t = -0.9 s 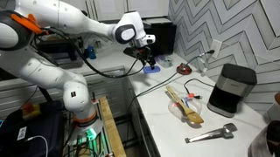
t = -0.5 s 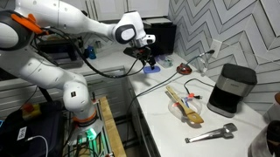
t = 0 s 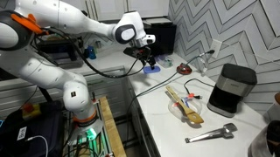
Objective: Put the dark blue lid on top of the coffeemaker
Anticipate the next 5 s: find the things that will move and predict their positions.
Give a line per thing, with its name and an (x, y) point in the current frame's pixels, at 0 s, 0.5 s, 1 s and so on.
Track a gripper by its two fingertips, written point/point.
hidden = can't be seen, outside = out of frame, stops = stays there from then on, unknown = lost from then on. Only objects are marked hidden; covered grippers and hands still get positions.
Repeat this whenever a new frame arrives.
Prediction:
gripper: (153, 69)/(145, 66) (153, 69)/(145, 66) (151, 53)/(144, 49) (158, 49)/(152, 43) (164, 53)/(160, 46) (163, 55)/(159, 48) (164, 58)/(160, 52) (162, 56)/(161, 55) (166, 51)/(165, 50) (176, 41)/(176, 40) (179, 40)/(179, 39)

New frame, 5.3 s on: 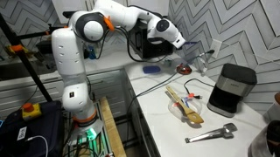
translucent dark blue lid: (184, 43) (191, 45) (199, 47) (213, 43) (224, 46) (229, 53) (233, 56) (232, 63) (234, 66) (236, 67) (238, 70)
gripper: (182, 46)/(183, 45) (182, 49)/(183, 48) (187, 49)/(187, 48) (201, 45)/(202, 43) (206, 44)/(207, 43) (212, 61)/(213, 59) (216, 56)/(217, 55) (216, 59)/(217, 58) (220, 58)/(222, 57) (224, 62)/(225, 60) (224, 64)/(226, 62)

